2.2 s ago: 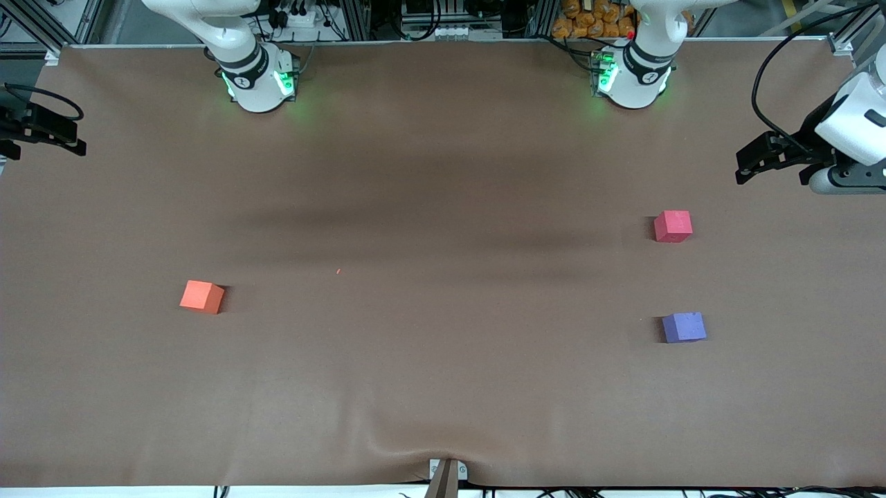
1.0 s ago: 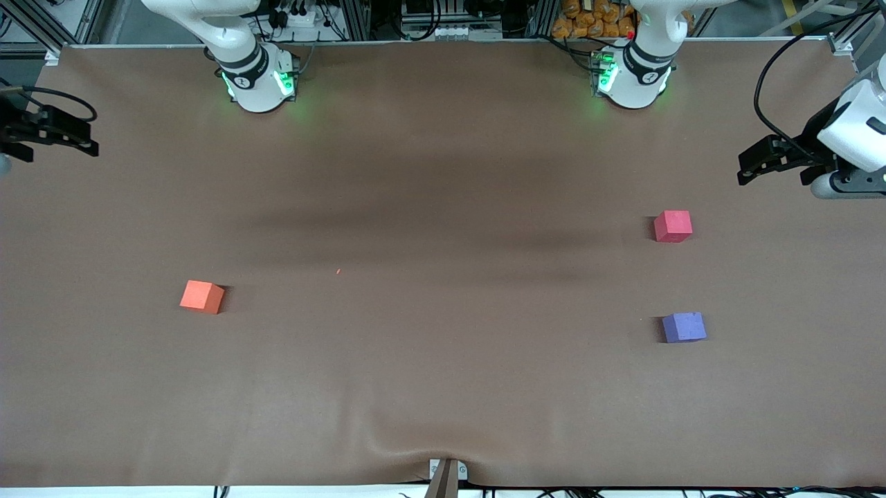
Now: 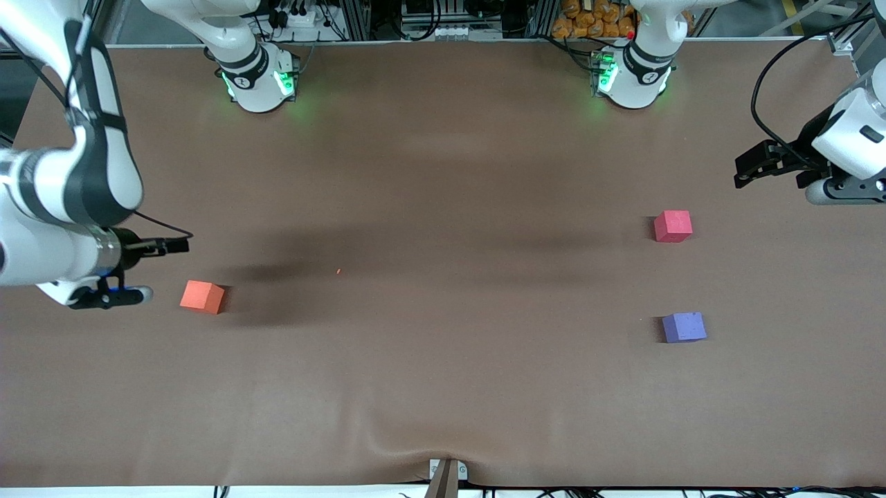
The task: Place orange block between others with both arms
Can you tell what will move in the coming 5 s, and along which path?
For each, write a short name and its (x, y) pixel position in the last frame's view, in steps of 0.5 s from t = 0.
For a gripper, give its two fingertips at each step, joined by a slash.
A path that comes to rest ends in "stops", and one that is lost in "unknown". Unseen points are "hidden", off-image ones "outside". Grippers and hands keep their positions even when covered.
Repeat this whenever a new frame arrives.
orange block: (202, 297) (202, 297) (203, 297) (203, 297) (209, 306) (319, 285) (428, 251) (465, 249) (477, 249) stops
robot's left gripper: (739, 184)/(795, 183) (737, 185)/(794, 185) (736, 186)/(792, 185) (736, 186)/(792, 185) (735, 187)/(791, 186) (733, 188)/(789, 188) (731, 190)/(786, 190) (728, 191)/(783, 192) stops
robot's right gripper: (141, 250)/(184, 246) (163, 276)/(201, 276) (179, 289)/(214, 289) (183, 292)/(216, 293) (191, 300)/(210, 300) (311, 281)/(332, 280) (420, 235)/(440, 233) (459, 241)/(477, 240) (463, 240)/(489, 239) (453, 248)/(489, 247) (318, 211)/(366, 211)

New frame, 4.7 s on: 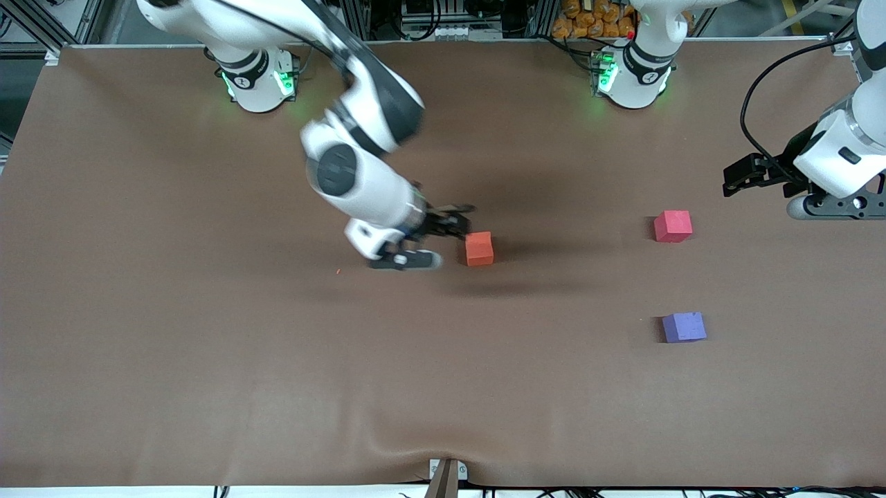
orange block: (479, 248) (479, 248) (479, 248) (479, 248) (479, 248) (479, 248) (480, 248) (498, 252) (546, 261) (595, 270) (635, 274)
robot's left gripper: (727, 192)/(782, 192) (722, 195)/(776, 195) (692, 206)/(745, 210) (663, 214)/(714, 220) (558, 229)/(604, 228) (475, 227)/(515, 224) (460, 241)/(497, 238) (463, 243)/(498, 240) (496, 258)/(517, 255) (571, 270)/(594, 267) (624, 271)/(646, 271)
robot's right gripper: (421, 238)/(461, 236) (220, 174)/(270, 179) (69, 157)/(126, 156) (32, 161)/(90, 155) (38, 173)/(95, 168) stops

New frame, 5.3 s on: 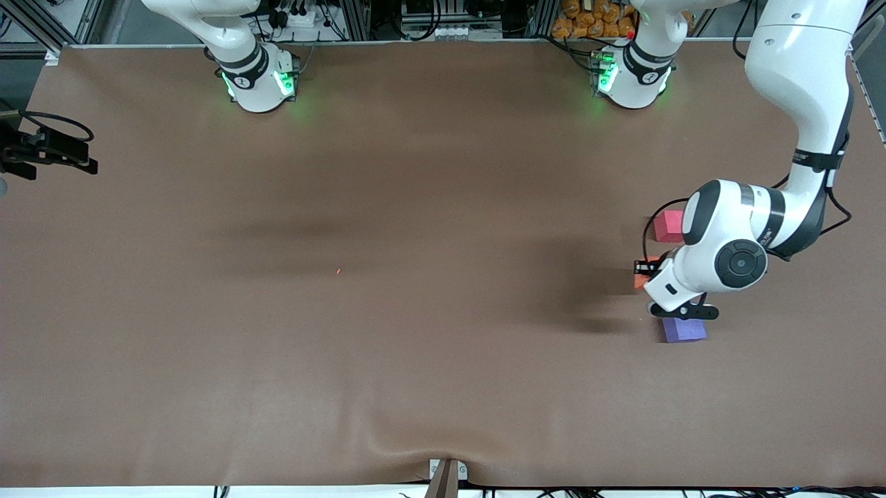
orange block: (653, 274) (663, 274) (673, 274) stops
robot's left gripper: (640, 270)/(662, 271) (652, 269)/(674, 271) (668, 269)/(690, 271) (667, 272)/(688, 273) (663, 273)/(684, 273) (662, 273)/(689, 272) (673, 285)/(714, 283) (713, 287)/(764, 283) (726, 264)/(783, 259) (724, 237)/(780, 231) (719, 229)/(774, 222)
robot's right gripper: (37, 174)/(94, 168) (34, 173)/(91, 168) (34, 173)/(91, 168) (33, 173)/(90, 168) (33, 173)/(90, 169) (33, 173)/(90, 169) (33, 173)/(90, 169) (33, 173)/(89, 169) (27, 173)/(85, 168) (23, 170)/(81, 165) (20, 163)/(78, 156)

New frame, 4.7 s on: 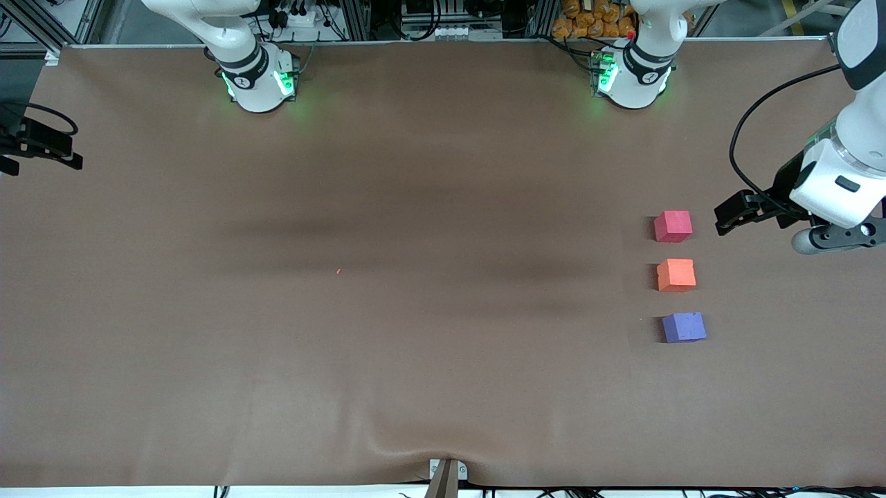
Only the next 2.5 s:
robot's left gripper: (721, 230)/(777, 223) (718, 226)/(774, 219) (712, 221)/(766, 215) (711, 214)/(766, 208) stops

